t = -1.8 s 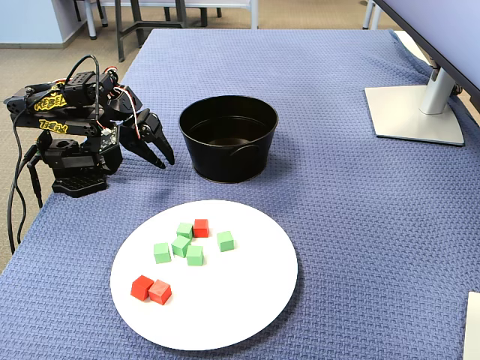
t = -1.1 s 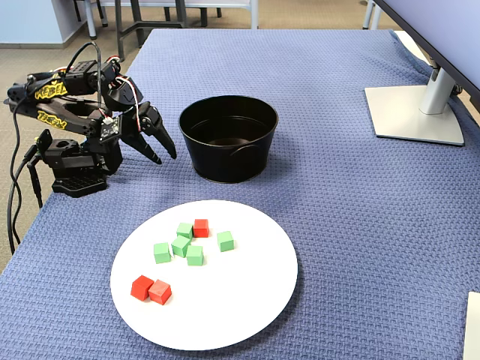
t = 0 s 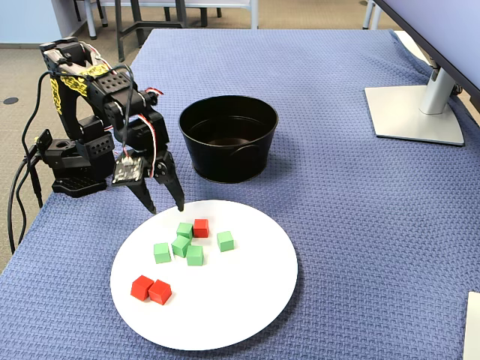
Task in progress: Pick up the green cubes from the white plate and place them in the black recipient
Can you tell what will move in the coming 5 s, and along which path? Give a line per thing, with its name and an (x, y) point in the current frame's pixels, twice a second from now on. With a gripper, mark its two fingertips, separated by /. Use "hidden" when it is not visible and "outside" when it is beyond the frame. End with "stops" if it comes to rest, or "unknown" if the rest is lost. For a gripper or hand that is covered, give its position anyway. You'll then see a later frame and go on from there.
green cube: (185, 232) (185, 232) (185, 232) (185, 232) (184, 232) (184, 232) (184, 232) (179, 194) (175, 156) (190, 141) (217, 142)
gripper: (159, 215)/(172, 214) (165, 222)/(178, 222) (169, 227)/(188, 228) (173, 235)/(190, 237) (173, 238)/(188, 240) (176, 237)/(188, 239) (180, 235)/(186, 235) (180, 230)/(183, 230) (166, 177)/(169, 177) (205, 109)/(207, 107) (221, 98)/(236, 89)

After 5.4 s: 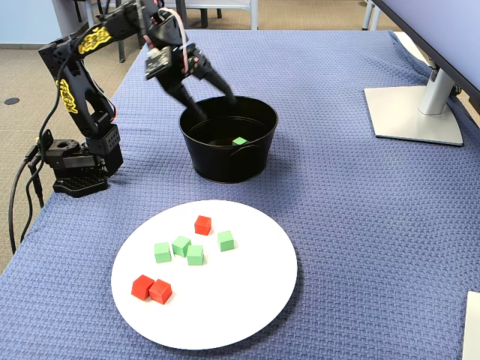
green cube: (225, 241) (225, 241) (225, 241) (225, 241) (225, 241) (225, 241) (225, 241) (225, 241) (225, 241) (225, 241) (222, 229)
gripper: (209, 119)/(227, 110) (199, 154)/(218, 148) (193, 181)/(211, 177) (193, 205)/(214, 200) (207, 216)/(225, 205) (212, 238)/(231, 227) (215, 243)/(241, 229) (219, 244)/(246, 231) (220, 248)/(245, 237) (221, 250)/(243, 240) (222, 250)/(227, 247)

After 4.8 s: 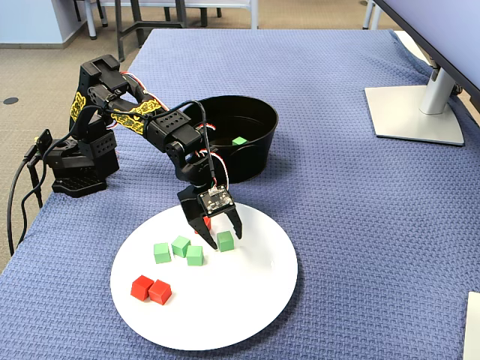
green cube: (239, 143) (239, 143) (239, 143) (239, 143) (245, 142) (253, 141) stops
green cube: (225, 241) (217, 211) (209, 181) (206, 134) (215, 123) (212, 147) stops
gripper: (221, 250)/(233, 245) (226, 249)/(229, 248) (212, 202)/(215, 201) (204, 142)/(206, 141) (220, 109)/(228, 105) (221, 112)/(239, 102) (224, 124)/(243, 115) (213, 159)/(235, 153) (187, 209)/(213, 205) (177, 244)/(203, 239) (180, 264)/(208, 261)

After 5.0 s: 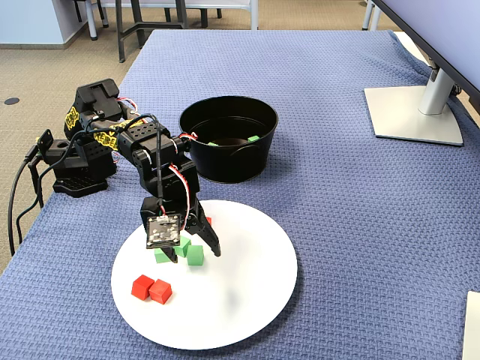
green cube: (195, 256) (195, 256) (195, 256) (194, 255) (196, 243) (210, 182) (223, 121) (233, 133) (215, 141) stops
gripper: (180, 264)/(208, 261) (182, 264)/(209, 262) (185, 263)/(209, 261) (188, 262)/(205, 261) (191, 259)/(194, 259) (182, 193)/(185, 193) (220, 105)/(222, 104) (228, 100)/(250, 89) (199, 156)/(227, 143) (176, 222)/(206, 220) (169, 225)/(194, 228)

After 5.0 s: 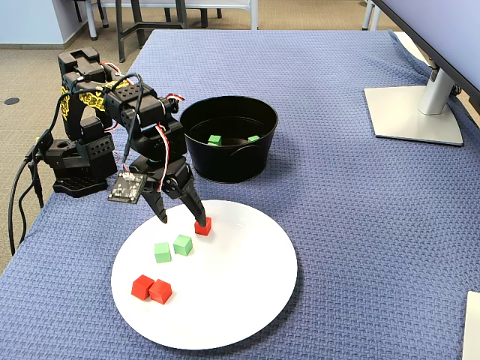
green cube: (182, 245) (182, 245) (182, 245) (182, 245) (182, 245) (182, 245) (180, 245) (178, 241) (175, 218) (195, 155) (229, 132)
gripper: (169, 225)/(194, 228) (166, 232)/(190, 238) (171, 242)/(196, 247) (173, 245)/(197, 250) (176, 250)/(199, 254) (176, 249)/(187, 252) (175, 251)/(182, 252) (175, 251)/(179, 252) (175, 238)/(178, 239) (189, 160)/(191, 160) (229, 106)/(232, 105)

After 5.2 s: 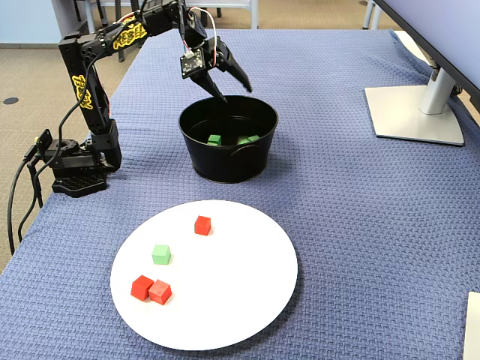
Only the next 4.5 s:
gripper: (230, 102)/(244, 95) (208, 122)/(232, 110) (159, 213)/(193, 213) (145, 225)/(171, 234) (149, 238)/(179, 239) (150, 246)/(178, 246) (154, 254)/(182, 253) (155, 260)/(183, 257) (154, 260)/(174, 258) (156, 259)/(159, 259)

